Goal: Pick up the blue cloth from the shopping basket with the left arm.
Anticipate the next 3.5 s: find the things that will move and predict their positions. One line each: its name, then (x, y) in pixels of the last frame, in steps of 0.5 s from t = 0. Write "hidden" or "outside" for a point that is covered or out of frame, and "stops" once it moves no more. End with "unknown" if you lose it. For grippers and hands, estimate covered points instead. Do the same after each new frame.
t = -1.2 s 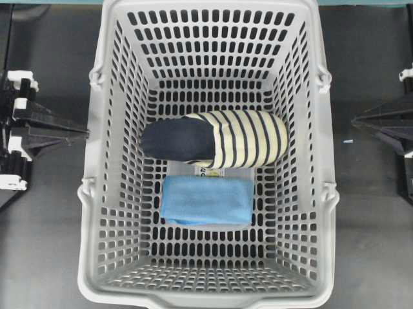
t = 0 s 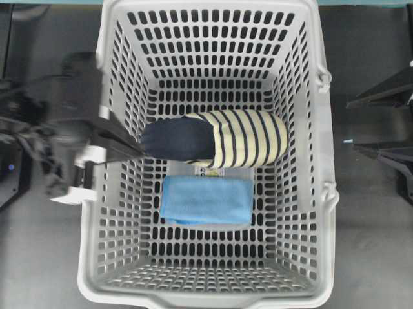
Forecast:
blue cloth: (206, 200) (206, 200) (206, 200) (206, 200) (206, 202) (206, 195) (205, 190) (201, 189)
robot's left gripper: (149, 150) (188, 160) (224, 193) (221, 203) (216, 203) (225, 198) (221, 182) (219, 183)

